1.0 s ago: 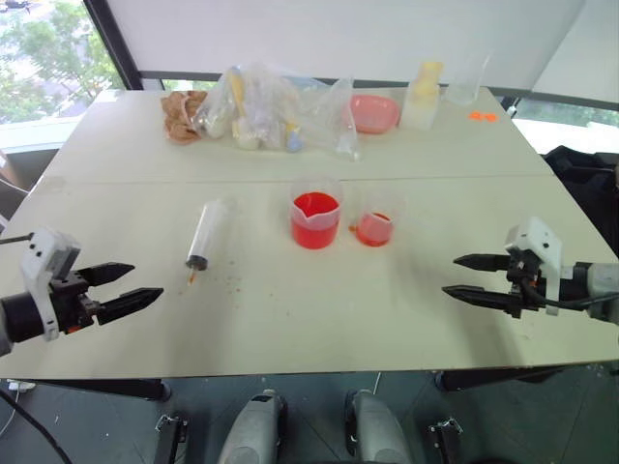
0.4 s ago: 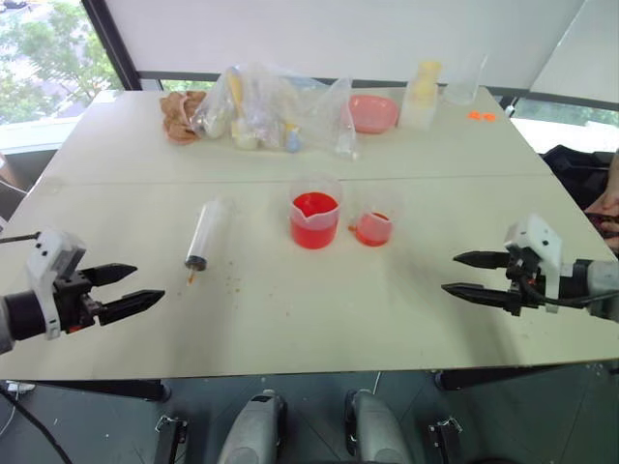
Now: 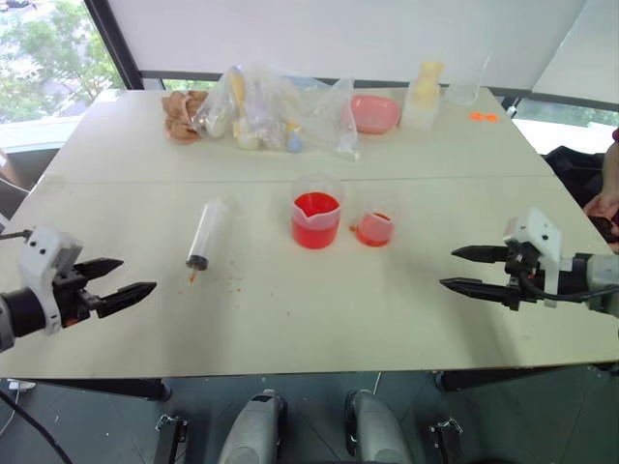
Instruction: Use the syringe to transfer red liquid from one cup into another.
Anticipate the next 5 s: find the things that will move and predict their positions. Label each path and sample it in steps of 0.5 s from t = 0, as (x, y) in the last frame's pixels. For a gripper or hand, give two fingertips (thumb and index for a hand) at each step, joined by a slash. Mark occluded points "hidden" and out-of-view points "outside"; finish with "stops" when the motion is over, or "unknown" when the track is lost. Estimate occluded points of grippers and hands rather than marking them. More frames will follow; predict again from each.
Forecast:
clear plastic syringe: (205, 235) (205, 235) (205, 235) (211, 191) (287, 37) (331, 116) (330, 145) (332, 148) (335, 151) (333, 147) (325, 136)
left gripper: (124, 262)/(157, 283) (184, 223)/(189, 229) (208, 223)/(215, 230) (216, 182)/(226, 186) (282, 20)/(304, 23) (332, 106)/(350, 124) (331, 135)/(347, 153) (332, 138)/(348, 157) (333, 140)/(349, 160) (331, 137)/(347, 156) (322, 130)/(340, 147)
right gripper: (451, 252)/(439, 281) (393, 225)/(389, 269) (387, 233)/(377, 275) (409, 214)/(393, 253) (477, 117)/(443, 154) (445, 44)/(407, 87) (392, 58)/(365, 99) (376, 71)/(360, 100) (360, 85)/(355, 100) (375, 88)/(367, 105) (425, 90)/(397, 124)
human hand: (600, 210)/(583, 213) (599, 208)/(582, 213) (586, 213)/(610, 225) (588, 216)/(613, 228) outside outside (583, 206)/(599, 218) (582, 207)/(605, 218) (582, 208)/(612, 218) (580, 207)/(614, 218) outside

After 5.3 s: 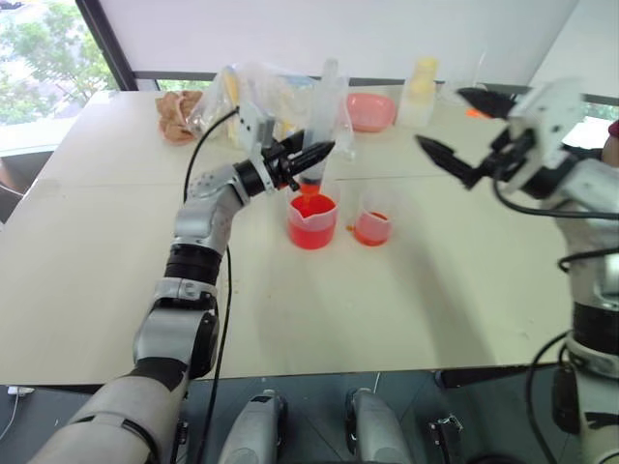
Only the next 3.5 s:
clear plastic syringe: (320, 130) (382, 117) (400, 134) (403, 145) (405, 155) (403, 163) (388, 144) (333, 70)
left gripper: (316, 126)/(336, 142) (378, 112)/(399, 132) (396, 128)/(416, 147) (398, 138)/(418, 158) (401, 147)/(420, 167) (402, 150)/(421, 171) (387, 128)/(406, 148) (337, 43)/(352, 54)
right gripper: (456, 91)/(415, 135) (533, 65)/(476, 105) (502, 38)/(447, 86) (466, 56)/(433, 92) (434, 84)/(428, 104) (423, 98)/(420, 115) (442, 91)/(417, 116) (435, 127)/(413, 155)

